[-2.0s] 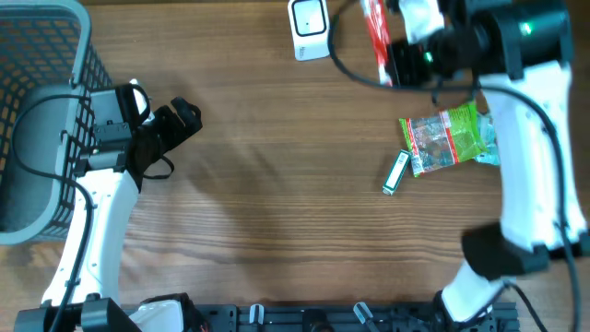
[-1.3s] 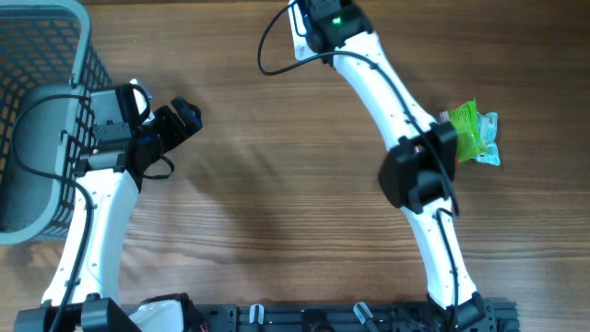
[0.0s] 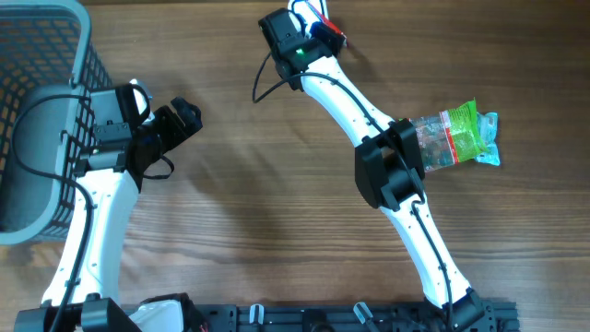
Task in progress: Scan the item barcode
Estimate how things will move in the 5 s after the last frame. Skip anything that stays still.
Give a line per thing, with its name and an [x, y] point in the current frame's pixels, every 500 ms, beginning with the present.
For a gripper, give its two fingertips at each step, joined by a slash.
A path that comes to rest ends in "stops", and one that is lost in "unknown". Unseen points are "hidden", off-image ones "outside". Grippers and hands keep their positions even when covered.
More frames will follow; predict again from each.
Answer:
red stick packet: [325, 22] hidden hidden hidden [386, 123] [386, 136] stops
right gripper: [336, 34]/[340, 39] [333, 56]/[333, 58] [330, 78]/[326, 76] [360, 111]/[353, 109] [376, 120]/[370, 110] [349, 94]/[349, 64] [343, 60]/[344, 27] [350, 51]/[350, 21] [396, 18]/[413, 4] [473, 52]/[557, 47] [480, 163]/[552, 162]

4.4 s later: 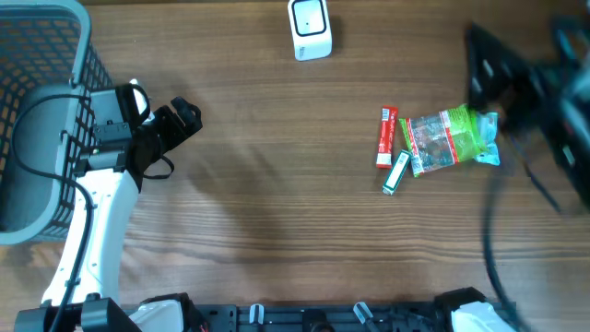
left gripper: [178, 100]/[196, 111] [178, 100]/[196, 111] [178, 100]/[196, 111] [178, 100]/[196, 111] [173, 106]/[194, 115] [149, 137]/[183, 135] [125, 168]/[171, 156] [113, 202]/[166, 188] [115, 172]/[170, 176] [132, 161]/[185, 168] [137, 166]/[191, 171]
right gripper: [471, 25]/[558, 18] [483, 161]/[555, 163] [463, 165]/[531, 157] [426, 164]/[481, 158] [419, 169]/[471, 166] stops

